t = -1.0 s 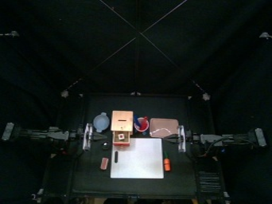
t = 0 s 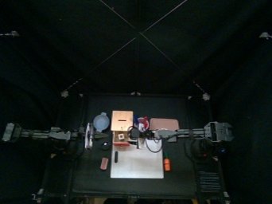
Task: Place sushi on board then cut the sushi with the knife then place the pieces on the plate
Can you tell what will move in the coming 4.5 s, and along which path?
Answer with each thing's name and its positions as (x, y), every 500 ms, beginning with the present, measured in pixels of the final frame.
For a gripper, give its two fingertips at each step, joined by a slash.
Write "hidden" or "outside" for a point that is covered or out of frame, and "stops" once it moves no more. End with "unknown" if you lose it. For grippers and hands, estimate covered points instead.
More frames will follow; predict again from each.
robot's right gripper: (128, 142)/(129, 132) (123, 139)/(123, 130) (122, 140)/(120, 131) (121, 141)/(120, 132) (122, 141)/(120, 132) (121, 140)/(119, 133) (123, 136)/(122, 128) (138, 139)/(138, 131) (145, 151)/(146, 144) (142, 151)/(142, 143)

